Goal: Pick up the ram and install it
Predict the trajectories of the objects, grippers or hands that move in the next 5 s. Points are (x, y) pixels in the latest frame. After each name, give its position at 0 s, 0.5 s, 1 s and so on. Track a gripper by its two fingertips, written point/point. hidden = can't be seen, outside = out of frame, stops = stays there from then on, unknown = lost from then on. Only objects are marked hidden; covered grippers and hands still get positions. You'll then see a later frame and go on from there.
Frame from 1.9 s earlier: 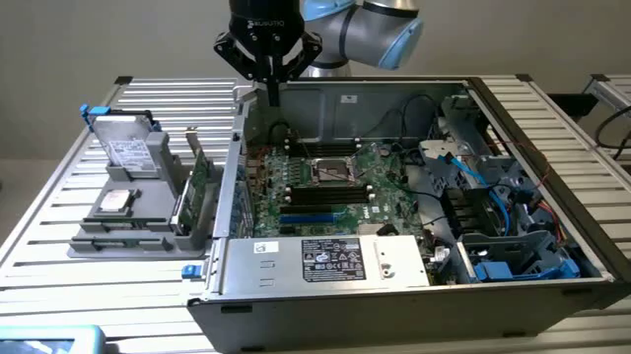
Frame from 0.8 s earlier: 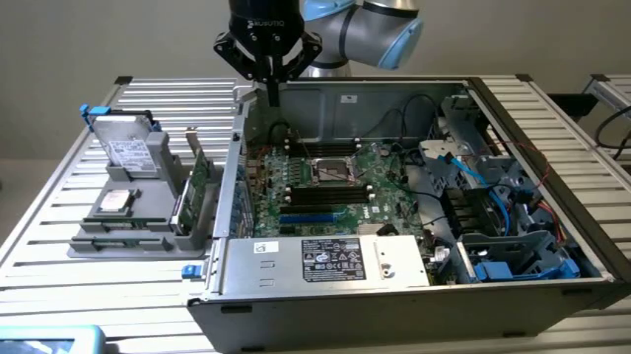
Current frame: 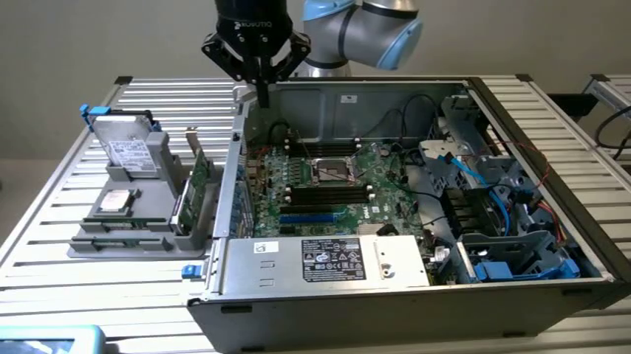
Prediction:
gripper: (265, 105)/(265, 105) (250, 106)/(249, 106) (235, 109)/(235, 109) (223, 113)/(223, 113) (211, 119)/(210, 119) (197, 127)/(196, 127) (186, 136)/(185, 136) (172, 143)/(172, 143) (161, 152)/(160, 152) (150, 161)/(150, 161) (138, 170)/(138, 170)

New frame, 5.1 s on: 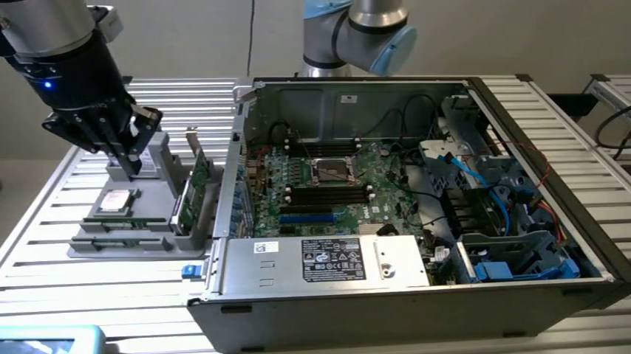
gripper: (135, 171)/(135, 171) (121, 176)/(121, 176) (112, 181)/(111, 181) (108, 185)/(107, 185) stops

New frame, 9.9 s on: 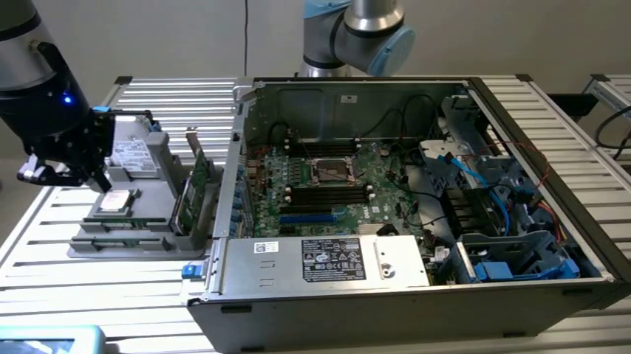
gripper: (102, 190)/(102, 190) (102, 190)/(102, 190) (102, 191)/(102, 191) (102, 191)/(102, 191) (102, 191)/(102, 191) (102, 191)/(102, 191) (105, 186)/(99, 196) (108, 186)/(99, 201) (109, 189)/(100, 204) (111, 193)/(103, 208) (114, 197)/(106, 212)

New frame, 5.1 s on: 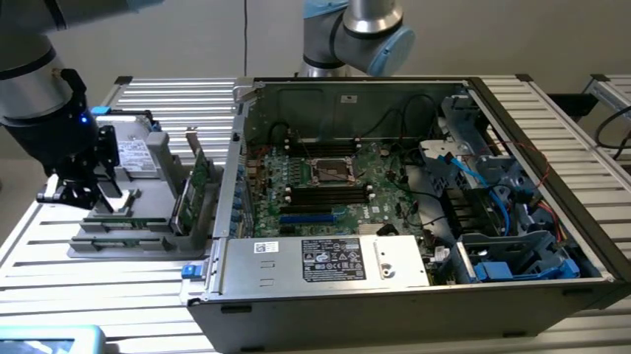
gripper: (115, 198)/(106, 213) (118, 202)/(110, 217) (120, 207)/(112, 222) (120, 213)/(112, 228) (122, 217)/(114, 232) (124, 222)/(116, 237) (126, 226)/(119, 241) (128, 229)/(121, 244) (130, 230)/(122, 245) stops

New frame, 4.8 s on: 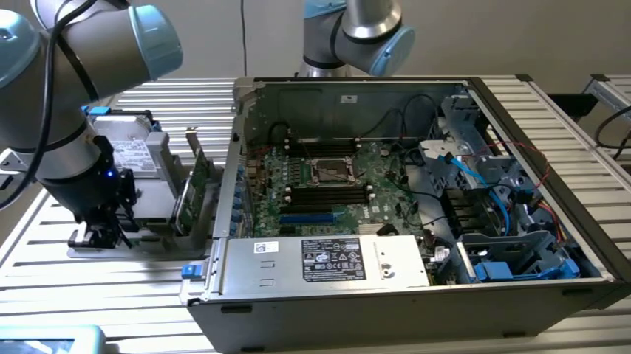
green RAM stick: (118, 244) (118, 244) (118, 244) (117, 242) (112, 236) (108, 231) (103, 225) (97, 218) (88, 209) (83, 199) (80, 187)
gripper: (132, 233)/(125, 248) (132, 234)/(125, 249) (133, 235)/(126, 250) (132, 237)/(127, 248) (128, 240)/(127, 242) (121, 232)/(120, 235) (114, 225)/(113, 227) (106, 217)/(104, 219) (98, 208)/(96, 210) (90, 198)/(89, 200) (87, 187)/(86, 189)

